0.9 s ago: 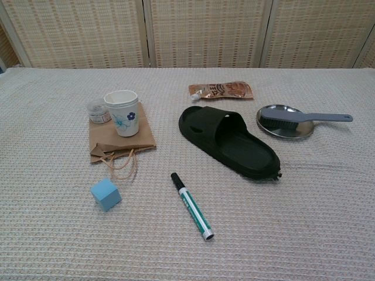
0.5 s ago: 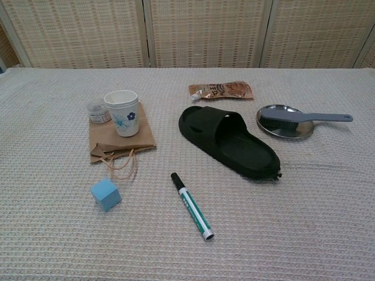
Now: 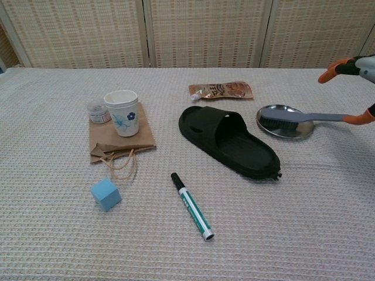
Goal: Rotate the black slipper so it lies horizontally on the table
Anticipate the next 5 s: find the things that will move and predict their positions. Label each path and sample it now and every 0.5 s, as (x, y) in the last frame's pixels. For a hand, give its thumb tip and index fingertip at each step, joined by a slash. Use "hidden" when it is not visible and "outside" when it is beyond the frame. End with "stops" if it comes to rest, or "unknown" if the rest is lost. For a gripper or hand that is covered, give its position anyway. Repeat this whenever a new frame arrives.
gray shoe brush: (300, 118) (300, 118) (300, 118) (302, 121) (302, 120) (299, 117) (302, 98) (298, 84) (287, 77) (269, 81) (257, 87)
left robot hand: outside outside outside outside outside outside outside outside (129, 179)/(172, 143) (185, 185)/(223, 153) (209, 184)/(244, 155)
right robot hand: (343, 119)/(320, 81) (296, 129)/(284, 101) (287, 123)/(279, 104) (284, 128)/(281, 112) (283, 128)/(279, 112) (281, 125)/(277, 108) (286, 106)/(282, 89) (281, 91)/(279, 74) (271, 84)/(269, 67) (254, 88)/(251, 72) (242, 93)/(238, 78)

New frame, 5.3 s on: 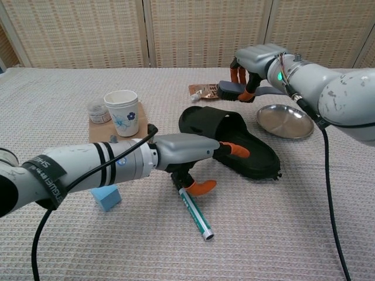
black slipper: (229, 142) (228, 143) (222, 141) (219, 140) (214, 138) stops
gray shoe brush: (254, 91) (248, 102) (241, 104) (241, 105) (229, 106) (229, 104) (231, 103) (240, 93) (280, 73) (319, 90) (317, 112)
left robot hand: (216, 183)/(249, 155) (214, 188)/(247, 162) (215, 187)/(250, 160) (216, 186)/(250, 159) (214, 182)/(249, 155) (214, 181)/(249, 154) (214, 179)/(249, 152) (208, 171)/(243, 144) (180, 149)/(216, 118) (58, 124)/(89, 85) outside
right robot hand: (239, 98)/(235, 83) (235, 108)/(228, 94) (229, 110)/(221, 92) (230, 111)/(221, 93) (219, 111)/(210, 91) (217, 109)/(209, 89) (219, 108)/(210, 89) (228, 99)/(218, 78) (268, 81)/(256, 60) (305, 99)/(291, 81) (303, 121)/(289, 104)

